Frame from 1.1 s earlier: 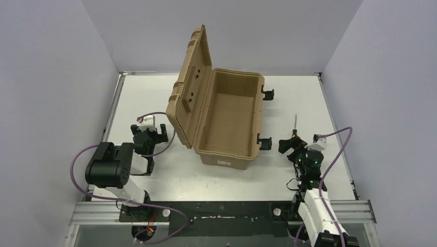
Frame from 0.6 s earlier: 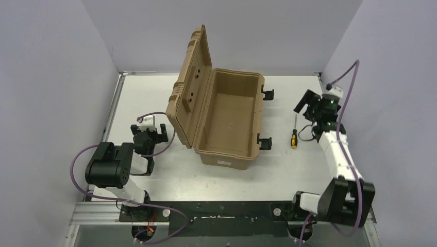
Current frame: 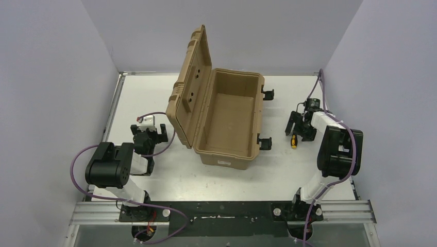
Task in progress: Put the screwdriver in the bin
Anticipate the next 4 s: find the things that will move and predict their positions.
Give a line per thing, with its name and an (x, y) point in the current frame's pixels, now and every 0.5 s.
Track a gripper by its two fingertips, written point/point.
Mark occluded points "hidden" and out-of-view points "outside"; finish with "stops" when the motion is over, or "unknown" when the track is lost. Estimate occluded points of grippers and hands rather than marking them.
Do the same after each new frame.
black and yellow screwdriver: (294, 134) (284, 117) (263, 85) (232, 101) (229, 126) stops
right gripper: (287, 133)/(304, 139) (281, 122)/(286, 123) (259, 94)/(265, 96) (229, 108)/(236, 109) (227, 130)/(234, 130) (224, 125)/(242, 127) (236, 98)/(254, 98) (278, 117)/(296, 119) (276, 143)/(293, 145)

